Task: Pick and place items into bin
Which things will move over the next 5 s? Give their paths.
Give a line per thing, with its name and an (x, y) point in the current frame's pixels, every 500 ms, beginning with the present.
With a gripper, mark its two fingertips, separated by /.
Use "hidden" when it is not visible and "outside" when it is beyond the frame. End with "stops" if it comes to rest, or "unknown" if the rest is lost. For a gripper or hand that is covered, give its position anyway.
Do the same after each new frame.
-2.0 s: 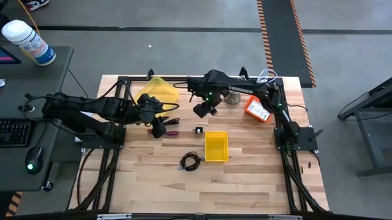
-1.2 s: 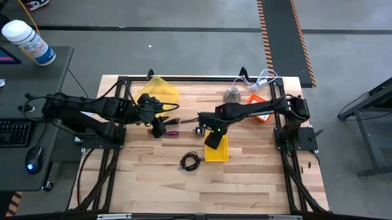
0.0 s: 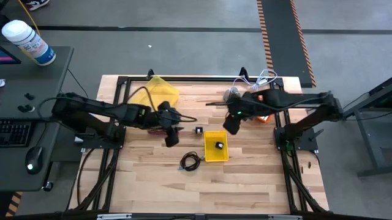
black cube charger: (199, 130) (199, 130) (199, 130) (199, 130) (199, 130) hidden hidden hidden hidden hidden (198, 122)
robot's left gripper: (182, 121)/(184, 128) (193, 126)/(193, 134) (193, 122)/(193, 135) (200, 123)/(199, 136) (200, 123)/(199, 134) (201, 128)/(201, 131) (200, 130)/(200, 132) (199, 123)/(199, 132) (200, 121)/(201, 130) (200, 115)/(200, 125) (199, 115)/(199, 124)
robot's right gripper: (226, 119)/(231, 112) (231, 113)/(237, 106) (232, 112)/(237, 105) (232, 111)/(238, 104) stops

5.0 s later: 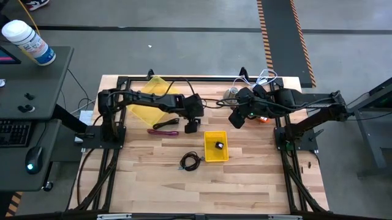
black cube charger: (198, 122) (198, 122) (198, 123) (201, 126) (210, 139) (214, 148) stops
robot's left gripper: (199, 115)/(199, 124) (197, 116)/(197, 126) (197, 120)/(197, 124) (198, 120)/(198, 125) (211, 140)/(210, 145) (216, 139)/(213, 149) (203, 136)/(203, 143) (192, 139)/(192, 140) (190, 151)/(190, 155) (190, 148)/(191, 159) (189, 151)/(190, 159)

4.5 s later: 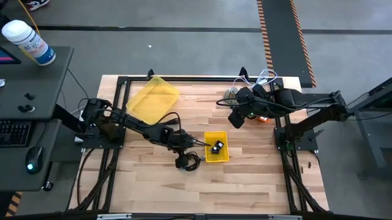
coiled black cable: (190, 161) (189, 162) (187, 162) (178, 133) (167, 112) (156, 101) hidden hidden (153, 95) stops
bundled black cable: (166, 123) (166, 123) (166, 123) (166, 123) (166, 123) (166, 123) (166, 123) (166, 123) (166, 123) (166, 123) (172, 117)
robot's left gripper: (190, 148)/(191, 159) (189, 151)/(190, 159) (188, 157)/(188, 158) (177, 135)/(177, 135) (157, 89)/(157, 89) (151, 82)/(153, 84) (154, 86)/(160, 91) (175, 106)/(177, 113) (176, 113)/(179, 122) (176, 118)/(177, 126) (181, 123)/(181, 124)

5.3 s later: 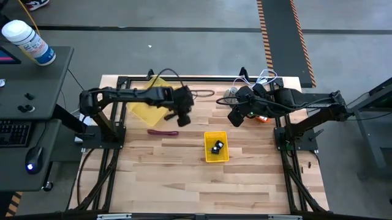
bundled black cable: (176, 113) (163, 90) (165, 94) (164, 97) stops
bundled maroon cable: (163, 133) (163, 133) (163, 133) (163, 133) (163, 133) (163, 133) (166, 134) (167, 122) (157, 101) (155, 103) (158, 108)
robot's left gripper: (188, 110)/(188, 112) (165, 80)/(166, 82) (164, 79)/(168, 84) (176, 98)/(178, 103) (176, 124)/(176, 130) (175, 130)/(175, 137) (176, 134)/(176, 135) (187, 124)/(187, 124) (166, 91)/(166, 91) (166, 95)/(166, 95) (165, 97)/(166, 98)

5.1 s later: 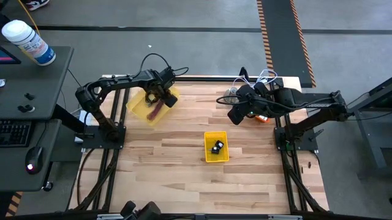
robot's left gripper: (164, 97)/(166, 99) (164, 95)/(168, 99) (176, 95)/(176, 95) (179, 110)/(179, 110) (175, 115)/(175, 115) (162, 115)/(162, 115) (154, 117)/(154, 117) (150, 121)/(150, 121) (152, 118)/(152, 118) (153, 122)/(153, 122) (154, 127)/(154, 127)
robot's right gripper: (231, 103)/(238, 96) (232, 104)/(239, 97) (236, 104)/(243, 97) (236, 104)/(243, 97) (236, 105)/(243, 98) (230, 111)/(236, 104) (216, 125)/(216, 124) (213, 120)/(213, 120) stops

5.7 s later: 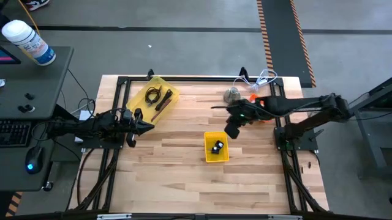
robot's right gripper: (226, 121)/(226, 121) (238, 125)/(238, 125) (242, 126)/(242, 126) (248, 120)/(248, 120) (252, 122)/(252, 122) (252, 124)/(252, 124) (252, 133)/(252, 133) (248, 136)/(248, 136) stops

